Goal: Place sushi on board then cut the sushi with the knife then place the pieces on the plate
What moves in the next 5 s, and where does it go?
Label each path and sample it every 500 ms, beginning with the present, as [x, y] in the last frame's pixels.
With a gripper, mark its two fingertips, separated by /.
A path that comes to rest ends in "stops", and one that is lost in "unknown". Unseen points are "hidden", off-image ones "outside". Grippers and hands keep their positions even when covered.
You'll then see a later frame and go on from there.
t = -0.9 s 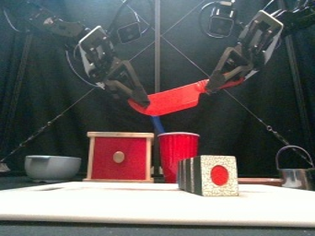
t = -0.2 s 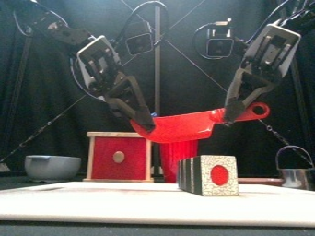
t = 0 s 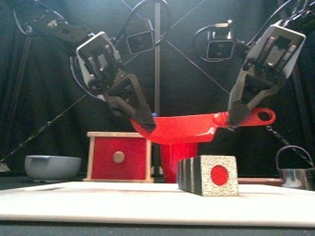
red plastic knife: [199, 127] [202, 136] [204, 141] [205, 144] [207, 151] [209, 165] [205, 166] [205, 136] [209, 132] [210, 136] [210, 144]
robot's left gripper: [143, 115]/[141, 109] [144, 122]/[142, 116] [144, 126]/[143, 120] [144, 129]/[142, 123] [144, 136]/[143, 130] [144, 153]/[143, 149] [146, 155]/[146, 153] [147, 121]/[145, 115] [146, 122]/[143, 115] [145, 125]/[143, 118] [143, 132]/[141, 125]
robot's right gripper: [235, 115]/[234, 118] [240, 128]/[238, 130] [242, 133]/[240, 135] [243, 135]/[242, 137] [245, 141]/[244, 143] [248, 159]/[247, 160] [240, 160]/[239, 160] [238, 121]/[237, 123] [250, 123]/[248, 125] [251, 126]/[249, 128] [253, 134]/[251, 136]

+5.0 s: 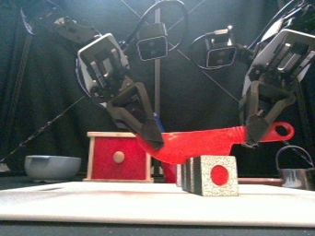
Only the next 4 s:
red plastic knife: [210, 144] [215, 164] [211, 167] [208, 153] [213, 138] [216, 139] [218, 157] [220, 166] [218, 141]
robot's left gripper: [143, 132]/[141, 125] [141, 150]/[139, 145] [142, 153]/[139, 150] [141, 147]/[138, 143] [143, 120]/[138, 113] [143, 126]/[139, 119] [140, 142]/[136, 135] [136, 151]/[131, 145] [134, 128]/[128, 120]
robot's right gripper: [253, 134]/[251, 136] [261, 154]/[259, 156] [255, 157]/[253, 158] [250, 149]/[248, 150] [259, 127]/[256, 130] [263, 128]/[260, 130] [267, 142]/[264, 144] [284, 154]/[280, 156] [276, 130]/[273, 133]

